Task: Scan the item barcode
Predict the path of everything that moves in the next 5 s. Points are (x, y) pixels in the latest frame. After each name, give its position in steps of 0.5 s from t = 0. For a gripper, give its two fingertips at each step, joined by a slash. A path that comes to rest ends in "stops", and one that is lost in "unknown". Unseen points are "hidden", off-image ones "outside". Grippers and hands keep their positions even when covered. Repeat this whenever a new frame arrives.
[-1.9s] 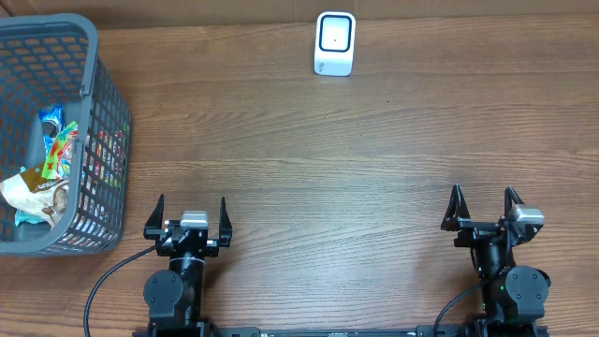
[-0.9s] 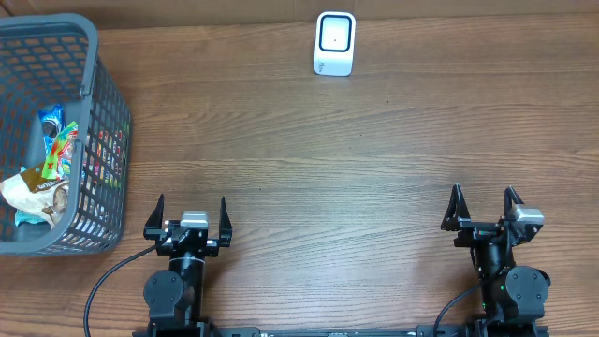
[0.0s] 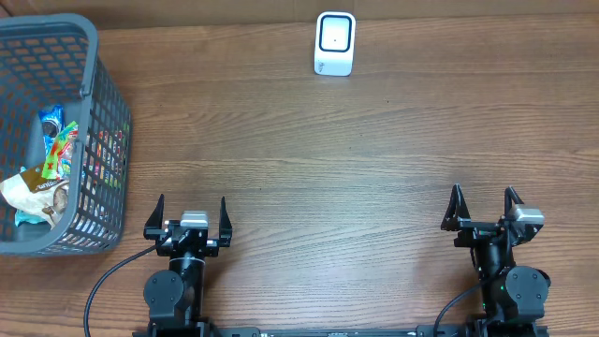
robot's left gripper: (165, 198)/(217, 199) (165, 198)/(217, 199) (165, 198)/(217, 199) (165, 198)/(217, 199) (165, 198)/(217, 199) (165, 198)/(217, 199) (174, 196)/(226, 201) (177, 179)/(230, 188) (175, 137)/(228, 147) (150, 90)/(210, 102) (29, 70)/(97, 61)
robot's right gripper: (457, 190)/(510, 192) (457, 190)/(510, 192) (457, 190)/(510, 192) (457, 190)/(510, 192) (457, 190)/(510, 192) (458, 190)/(510, 192) (452, 190)/(505, 190) (457, 190)/(511, 189) (467, 176)/(527, 173) (455, 142)/(515, 134) (427, 141)/(476, 131)

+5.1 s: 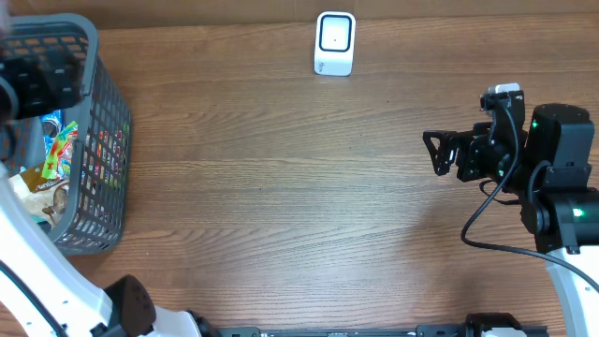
robot's left gripper: (0, 81)/(69, 66) outside/(49, 83) (11, 157)/(47, 118) (50, 166)/(80, 131) (55, 162)/(85, 128) (62, 163)/(89, 127) (34, 140)/(66, 99) outside/(5, 66) outside/(31, 150) outside/(33, 187) outside
robot's right gripper: (426, 142)/(475, 131) (424, 144)/(472, 132) (419, 152)/(464, 144) (418, 155)/(463, 147) (418, 157)/(463, 152) (418, 155)/(462, 154) (418, 155)/(462, 156) (418, 157)/(462, 152) stops

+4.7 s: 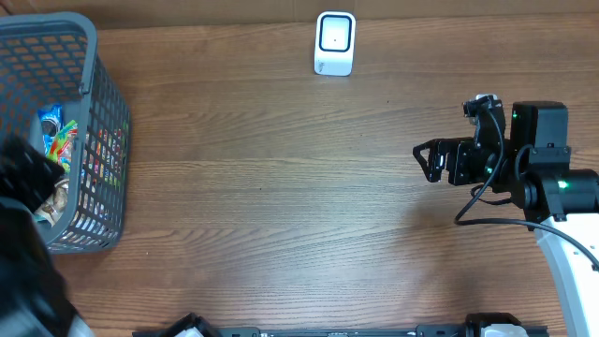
robot's left gripper: outside/(9, 144) outside/(14, 129) (37, 180)/(62, 141) (85, 185)/(104, 154) (98, 174)/(98, 173) (83, 164)/(83, 164) (16, 132)/(29, 113) (47, 157)/(65, 132) (69, 176)/(91, 144) (82, 184)/(104, 148) (92, 162)/(93, 161)

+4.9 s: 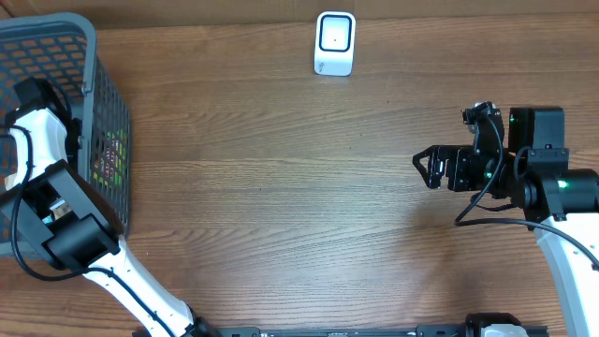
green Haribo candy bag: (85, 156) (56, 132) (26, 108) (157, 114) (263, 127) (260, 148) (259, 154) stops
robot's left gripper: (88, 173)/(100, 154) (93, 162)/(93, 161) (8, 98)/(8, 98) (191, 93)/(191, 93) (259, 127)/(260, 127) (220, 134)/(262, 135) (213, 133)/(253, 136) (214, 133)/(254, 136) (213, 133)/(254, 136) (212, 122)/(255, 124) (212, 108)/(258, 107)

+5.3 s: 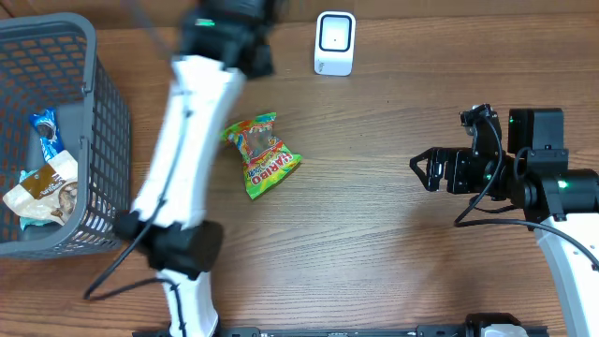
beige and brown snack pouch: (52, 196) (52, 196) (52, 196) (52, 196) (52, 196) (52, 198) (67, 172) (104, 104) (184, 77) (269, 132) (268, 167)
robot's left gripper: (183, 71)/(236, 58) outside outside (34, 208)/(69, 169) (54, 228)/(87, 192) (79, 220)/(87, 210) (64, 202)/(64, 202) (5, 107)/(5, 107) (190, 84)/(190, 84) (274, 147)/(274, 147) (241, 169)/(267, 166)

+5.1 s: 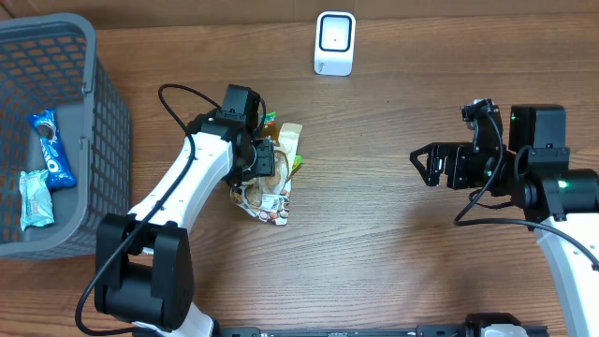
beige and brown snack pouch: (268, 174) (278, 182) (289, 193) stops
blue Oreo pack: (52, 149) (52, 149) (52, 149) (52, 149) (52, 149) (52, 148) (54, 134) (60, 69) (216, 90) (276, 166) (277, 166)
robot's left gripper: (241, 170)/(267, 167) (197, 81)/(237, 74) (21, 101)/(63, 74) outside/(38, 118) (44, 164)/(75, 145) (68, 170)/(73, 167) (60, 159)/(61, 158) (44, 81)/(46, 80) (216, 121)/(217, 120) (261, 183)/(272, 186) (230, 118)/(257, 120)

